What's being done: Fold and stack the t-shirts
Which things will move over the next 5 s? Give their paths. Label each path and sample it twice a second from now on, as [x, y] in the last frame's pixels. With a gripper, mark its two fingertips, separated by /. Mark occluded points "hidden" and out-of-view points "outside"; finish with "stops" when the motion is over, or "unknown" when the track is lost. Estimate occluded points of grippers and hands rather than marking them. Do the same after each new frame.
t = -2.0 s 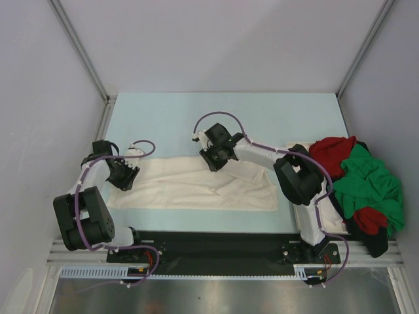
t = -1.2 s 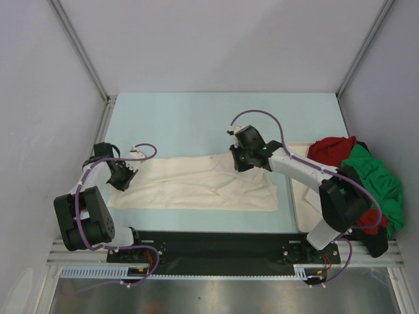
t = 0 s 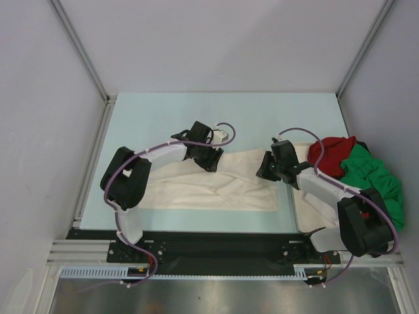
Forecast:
cream t-shirt: [196, 183] [196, 183] [196, 183] [196, 183] [196, 183] [196, 179] [197, 173] [198, 170] [201, 170] [211, 168] [221, 166]
robot's left gripper: [210, 166]/[216, 171] [218, 173]/[218, 173] [218, 174]/[218, 174] [212, 178]/[216, 184] [159, 148]/[175, 155] [122, 167]/[132, 169] [130, 175]/[130, 175] [138, 193]/[138, 193] [139, 195]/[139, 195] [154, 198]/[154, 198] [197, 206]/[197, 206]
robot's right gripper: [257, 174]/[261, 175] [257, 175]/[257, 175] [261, 182]/[261, 182] [261, 185]/[269, 187] [261, 151]/[271, 153] [261, 157]/[261, 157] [246, 128]/[247, 128] [250, 114]/[262, 119] [265, 149]/[277, 152] [266, 138]/[266, 138] [255, 110]/[255, 110]

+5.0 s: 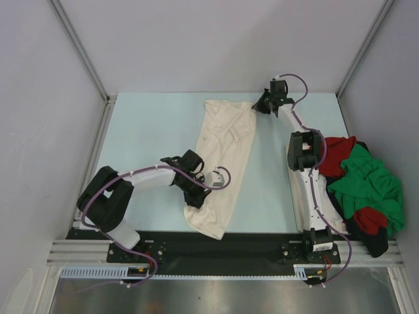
cream t-shirt: [222, 166] [225, 167] [225, 167] [225, 167] [226, 168] [228, 170] [228, 170] [228, 170] [229, 160] [230, 148] [230, 143]
robot's left gripper: [202, 208]/[202, 208] [190, 207]/[192, 218] [171, 186]/[179, 198] [170, 179]/[180, 191] [177, 181]/[184, 194] [202, 207]/[199, 222] [206, 219]/[198, 232] [202, 225]/[198, 232] [202, 208]/[202, 208] [208, 163]/[208, 163] [207, 145]/[207, 145]
robot's right gripper: [254, 108]/[254, 108] [255, 98]/[265, 104] [249, 143]/[262, 147] [243, 201]/[249, 203] [251, 201]/[251, 201] [251, 209]/[260, 212] [248, 232]/[256, 234] [251, 234]/[251, 235] [250, 210]/[250, 210] [256, 165]/[256, 165] [253, 148]/[253, 148]

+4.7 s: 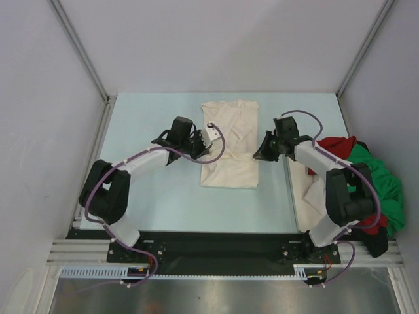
cream t-shirt: [230, 145] [230, 142] [229, 145] [229, 157] [230, 148] [230, 144] stops
robot's left gripper: [209, 152]/[209, 152] [207, 144]/[207, 144] [200, 169]/[200, 169] [194, 215]/[194, 215] [208, 179]/[208, 179] [222, 150]/[222, 150] [209, 146]/[209, 146] [201, 136]/[206, 142] [200, 135]/[207, 141] [205, 146]/[207, 148] [209, 143]/[209, 143]
robot's right gripper: [255, 157]/[255, 157] [253, 146]/[253, 146] [251, 167]/[251, 167] [250, 216]/[250, 216] [258, 180]/[258, 180] [259, 156]/[259, 156] [254, 147]/[254, 147] [257, 135]/[263, 140] [250, 138]/[257, 140] [250, 142]/[251, 142] [257, 141]/[257, 141]

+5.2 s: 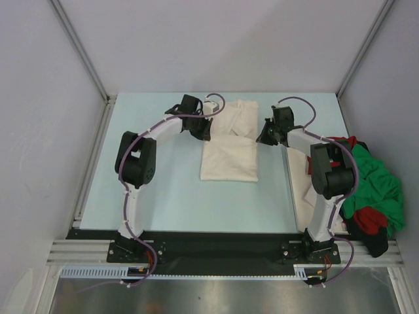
cream t-shirt: [230, 141] [230, 141] [230, 141] [230, 142] [229, 151] [227, 162] [227, 160] [227, 156] stops
robot's left gripper: [209, 139]/[209, 139] [196, 136]/[205, 142] [200, 173]/[202, 186] [204, 173]/[205, 178] [199, 183]/[199, 183] [189, 193]/[189, 193] [197, 143]/[197, 143] [202, 135]/[202, 136] [175, 127]/[186, 131] [192, 145]/[204, 146] [205, 152]/[206, 152]
robot's right gripper: [258, 141]/[258, 141] [261, 143]/[271, 146] [251, 179]/[262, 182] [253, 181]/[255, 181] [252, 188]/[252, 188] [254, 199]/[254, 199] [255, 148]/[255, 148] [255, 138]/[257, 140] [260, 135]/[270, 139] [259, 154]/[270, 158] [263, 151]/[274, 155]

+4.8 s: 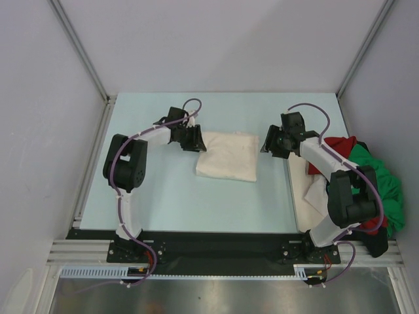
cream t-shirt: [227, 156] [221, 155] [176, 142] [144, 131] [129, 128] [128, 128] [128, 126] [128, 123] [128, 116] stops
robot's left gripper: [200, 151]/[206, 150] [201, 150]/[201, 150] [157, 134]/[157, 134] [121, 123]/[121, 123] [104, 124]/[105, 124] [107, 120]/[122, 125] [122, 155]/[126, 156] [122, 143]/[126, 145] [125, 132]/[129, 134] [122, 138]/[141, 146] [132, 164]/[151, 174]
robot's right gripper: [262, 151]/[273, 155] [266, 149]/[277, 153] [272, 146]/[283, 150] [276, 148]/[287, 151] [278, 147]/[290, 151] [278, 147]/[289, 151] [278, 152]/[290, 156] [280, 152]/[292, 156] [282, 151]/[294, 155] [307, 145]/[322, 153] [307, 155]/[322, 164]

